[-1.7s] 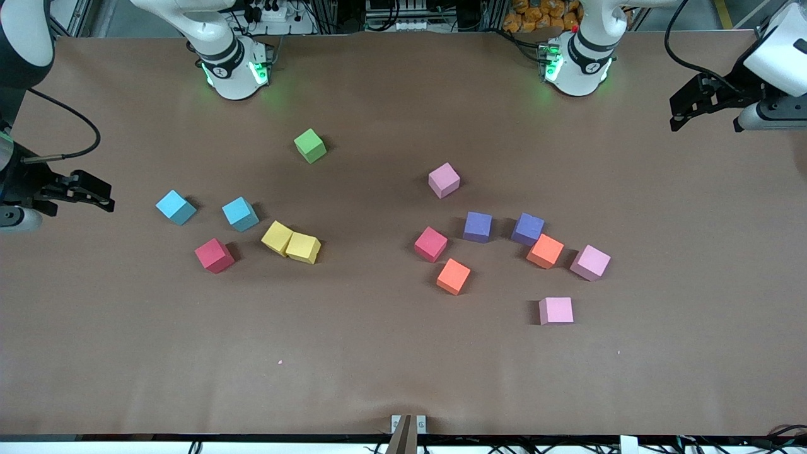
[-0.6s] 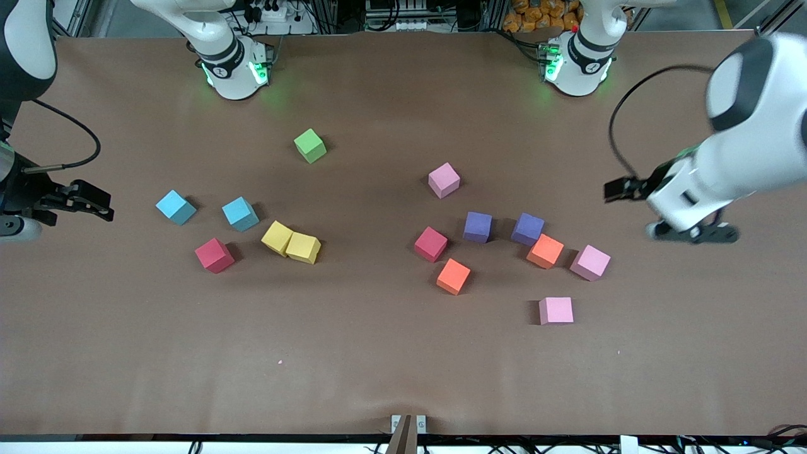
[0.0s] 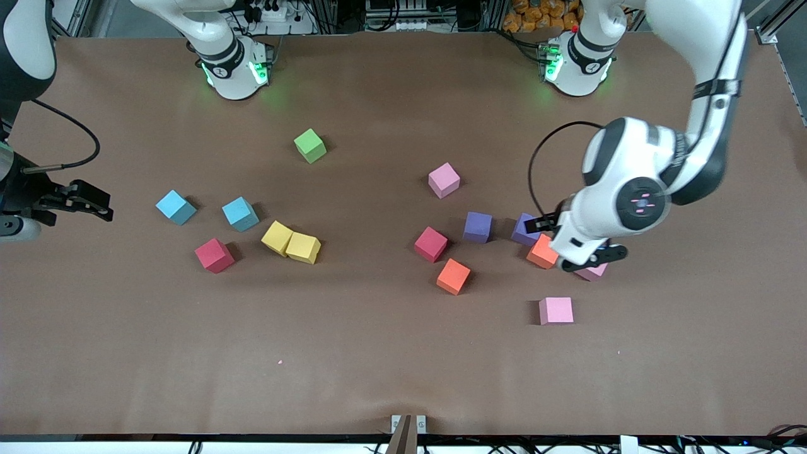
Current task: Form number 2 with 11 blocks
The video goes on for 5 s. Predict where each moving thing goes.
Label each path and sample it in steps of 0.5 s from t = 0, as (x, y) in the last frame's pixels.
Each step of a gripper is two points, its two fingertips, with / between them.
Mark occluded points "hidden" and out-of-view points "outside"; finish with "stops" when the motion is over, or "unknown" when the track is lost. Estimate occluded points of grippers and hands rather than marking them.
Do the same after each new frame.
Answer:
purple block: (528, 230) (528, 230) (528, 230) (528, 230) (528, 230) (528, 230) (505, 218) (463, 195) hidden (385, 169) (383, 168)
robot's left gripper: (535, 224)/(573, 214) (523, 233)/(553, 213) (524, 244)/(543, 216) (519, 239)/(535, 211) (519, 236)/(534, 209) (522, 239)/(532, 220) (501, 220)/(513, 203) (434, 186)/(451, 177) (384, 168)/(403, 164) (376, 162)/(394, 160) (377, 161)/(394, 161)
robot's right gripper: (56, 221)/(109, 216) (65, 220)/(117, 215) (150, 246)/(193, 236) (231, 251)/(267, 237) (245, 260)/(274, 238) (271, 249)/(295, 224) (275, 246)/(298, 220) (260, 257)/(282, 230) (262, 252)/(282, 225) (268, 251)/(287, 224) (273, 253)/(289, 230)

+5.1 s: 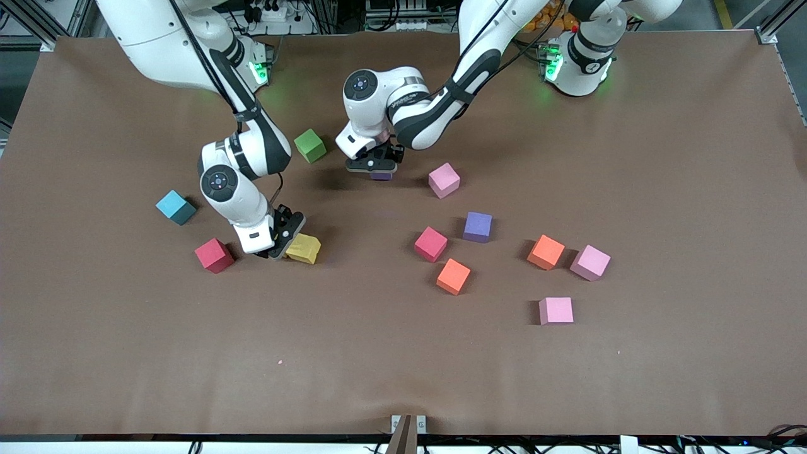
yellow block: hidden hidden hidden hidden (308, 200) (326, 182) (338, 170) (343, 165) (350, 161) stops
robot's left gripper: (374, 162)/(392, 162) (371, 154)/(388, 155) (359, 153)/(389, 153) (374, 181)/(407, 173) (422, 210)/(448, 187) (435, 206)/(458, 183) (437, 199)/(459, 176) (436, 199)/(457, 176) (435, 189)/(455, 165) stops
robot's right gripper: (275, 251)/(287, 233) (267, 237)/(279, 219) (264, 229)/(274, 209) (273, 223)/(280, 202) (305, 209)/(309, 189) (339, 182)/(341, 162) (335, 181)/(337, 162) (344, 172)/(347, 154) (350, 170)/(353, 152) (355, 168)/(358, 151) (356, 169)/(360, 145)

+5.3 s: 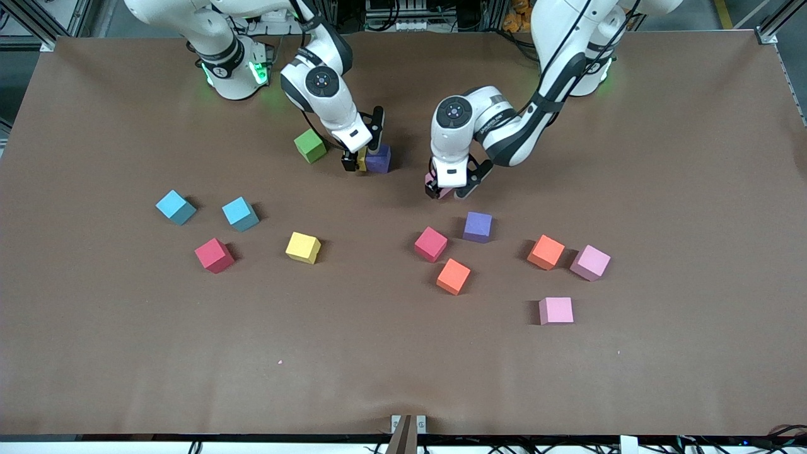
pink block: (441, 183) (440, 186) (423, 178) (412, 168) (408, 165) (404, 163) stops
robot's left gripper: (439, 191)/(456, 173) (446, 197)/(455, 179) (429, 184)/(432, 166) (421, 175)/(421, 157) (413, 172)/(413, 154) (411, 169)/(411, 151) (409, 167)/(409, 149) (407, 166)/(408, 147) (410, 169)/(411, 140) (418, 173)/(417, 143) (459, 210)/(457, 178)
robot's right gripper: (355, 167)/(359, 140) (341, 165)/(348, 137) (312, 209)/(326, 179) (286, 259)/(301, 228) (288, 264)/(301, 233) (298, 261)/(310, 230) (304, 266)/(315, 236) (308, 256)/(316, 238) (302, 257)/(313, 241) (326, 233)/(341, 221) (340, 219)/(357, 211)

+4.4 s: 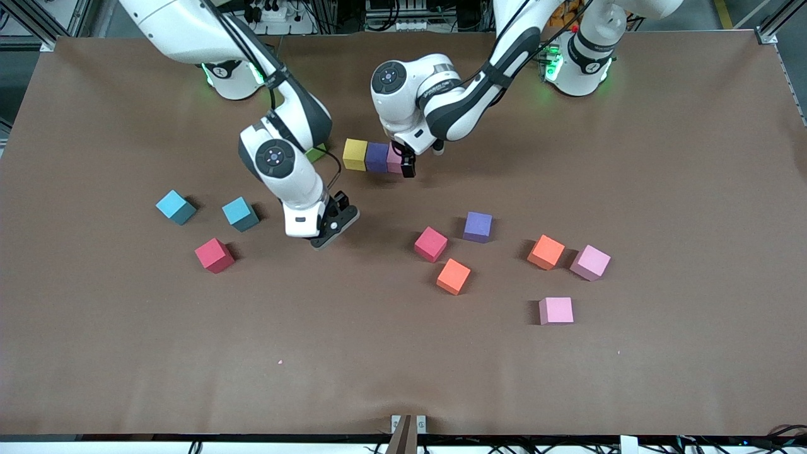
purple block: (478, 227) (478, 227) (478, 227) (478, 227) (478, 227) (478, 228) (477, 233) (472, 245) (457, 252) hidden hidden
robot's left gripper: (414, 170)/(414, 141) (449, 202)/(447, 170) (485, 230)/(486, 197) (478, 238)/(482, 207) (476, 237)/(480, 206) (478, 238)/(484, 219) (472, 237)/(485, 221) (466, 246)/(482, 233) (454, 252)/(473, 243) (422, 241)/(443, 236) (400, 227)/(420, 225)
robot's right gripper: (325, 235)/(340, 222) (335, 223)/(352, 215) (364, 200)/(382, 198) (385, 191)/(403, 193) (381, 196)/(398, 200) (386, 193)/(402, 196) (386, 193)/(403, 195) (377, 187)/(407, 192) (355, 184)/(390, 187) (287, 186)/(322, 181) (285, 170)/(316, 159)

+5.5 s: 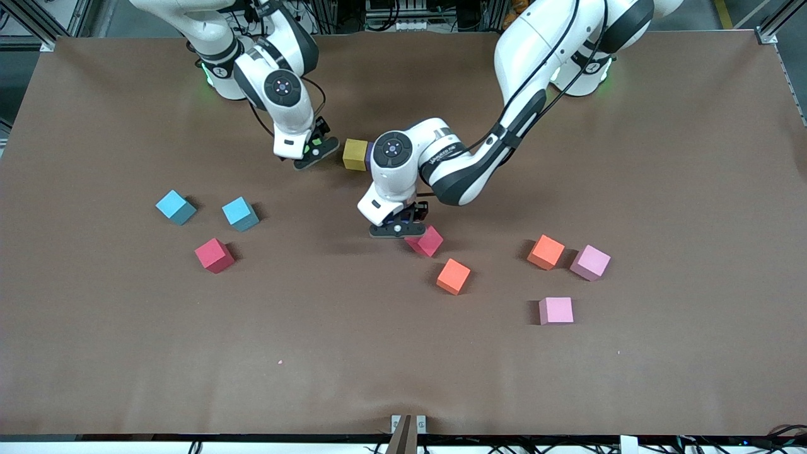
green block: hidden hidden hidden hidden hidden hidden hidden (285, 159) (291, 166) (302, 181) (313, 195)
robot's left gripper: (392, 221)/(412, 220) (390, 219)/(409, 219) (388, 217)/(408, 218) (386, 214)/(405, 215) (384, 210)/(403, 212) (383, 208)/(402, 209) (383, 205)/(402, 207) (387, 205)/(405, 207) (382, 203)/(409, 204) (375, 218)/(410, 216) (409, 249)/(435, 227)
robot's right gripper: (291, 157)/(317, 141) (293, 150)/(318, 132) (299, 148)/(322, 130) (303, 148)/(316, 137) (292, 151)/(305, 140) (274, 163)/(287, 151) (269, 158)/(283, 147) (271, 164)/(285, 152) (280, 166)/(293, 155) (281, 167)/(295, 156) (300, 185)/(310, 170)

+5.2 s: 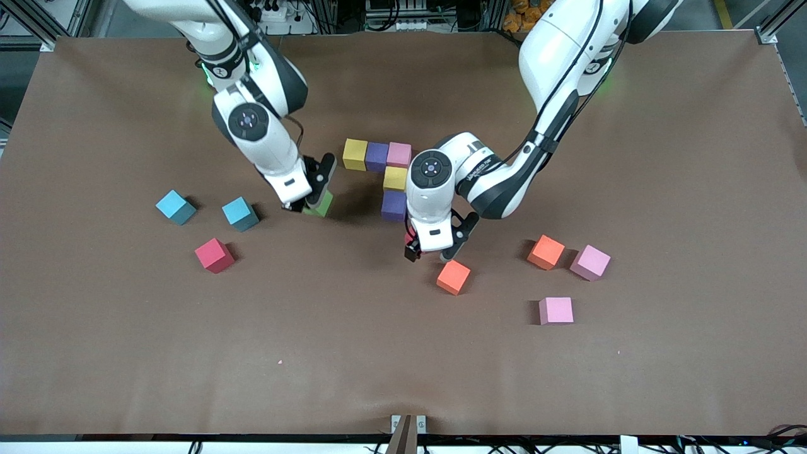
green block: (318, 202) (335, 206) (354, 199) (358, 196) (359, 199) (362, 204) (364, 207) stops
red block: (421, 236) (421, 236) (421, 236) (425, 240) (436, 255) (443, 258) stops
robot's left gripper: (419, 253)/(438, 226) (422, 250)/(436, 221) (417, 246)/(432, 218) (421, 245)/(430, 227) (432, 261)/(439, 241) (442, 265)/(448, 244) stops
robot's right gripper: (306, 205)/(313, 188) (327, 214)/(330, 197) (346, 203)/(349, 186) (349, 201)/(352, 185) (349, 202)/(352, 186) (354, 211)/(357, 195) (357, 211)/(360, 195) stops

